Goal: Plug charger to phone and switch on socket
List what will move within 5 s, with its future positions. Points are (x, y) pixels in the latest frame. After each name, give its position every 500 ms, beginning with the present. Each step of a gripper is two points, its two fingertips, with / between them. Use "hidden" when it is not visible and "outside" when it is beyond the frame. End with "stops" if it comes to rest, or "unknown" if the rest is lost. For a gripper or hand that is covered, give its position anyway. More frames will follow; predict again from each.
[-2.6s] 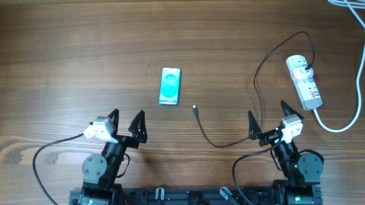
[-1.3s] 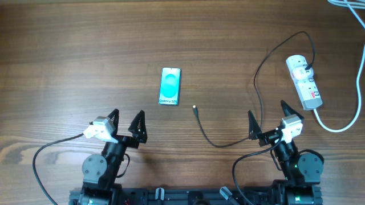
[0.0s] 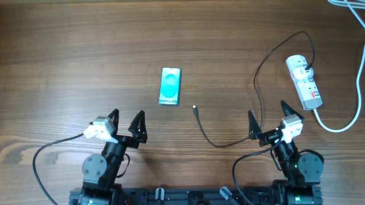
robot's left gripper: (117, 110)/(142, 111) (117, 110)/(142, 111) (117, 110)/(142, 111) (117, 110)/(142, 111) (117, 110)/(142, 111) (117, 110)/(142, 111) (116, 111)/(140, 112) (112, 90)/(141, 86) (148, 99)/(170, 90) (150, 101)/(172, 91) (149, 103)/(171, 93)

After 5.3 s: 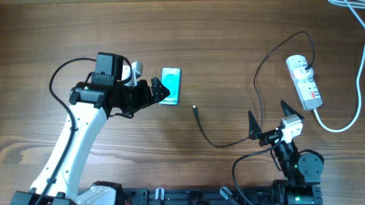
Galaxy phone with turquoise screen: (169, 87) (169, 87) (169, 87) (169, 87) (169, 87) (169, 87) (169, 87) (169, 87) (169, 87) (166, 90) (165, 95)
robot's left gripper: (146, 103)/(168, 93) (148, 97)/(148, 97) (163, 109)/(170, 107) (148, 97)/(173, 89) (137, 67)/(162, 59) (157, 81)/(182, 78) (157, 84)/(181, 81) (158, 82)/(179, 79) (157, 83)/(181, 79) (157, 91)/(175, 88) (157, 105)/(182, 100)

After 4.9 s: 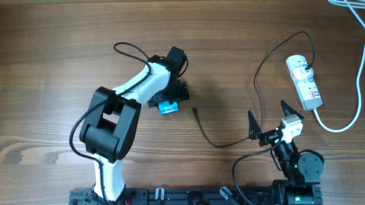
robot's left gripper: (157, 105)/(182, 100) (152, 103)/(176, 95) (149, 102)/(170, 93) stops

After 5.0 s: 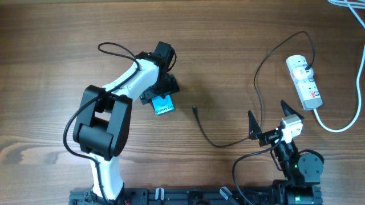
Galaxy phone with turquoise screen: (160, 95) (160, 95) (159, 95) (159, 95) (158, 95) (160, 100) (167, 100) (177, 100) stops
robot's left gripper: (149, 101)/(171, 93) (150, 99)/(175, 95) (150, 100)/(174, 92) (149, 101)/(172, 92) (152, 100)/(168, 93) (153, 104)/(169, 96) (165, 102)/(182, 94) (167, 101)/(186, 92) (166, 100)/(189, 89) (168, 100)/(185, 92) (165, 103)/(187, 93)
robot's right gripper: (250, 111)/(280, 101) (250, 111)/(280, 101) (250, 111)/(280, 101) (250, 111)/(280, 101) (250, 111)/(280, 101) (250, 111)/(280, 101) (250, 111)/(278, 102) (244, 107)/(266, 97) (226, 107)/(241, 113) (208, 119)/(225, 123) (205, 115)/(221, 119)

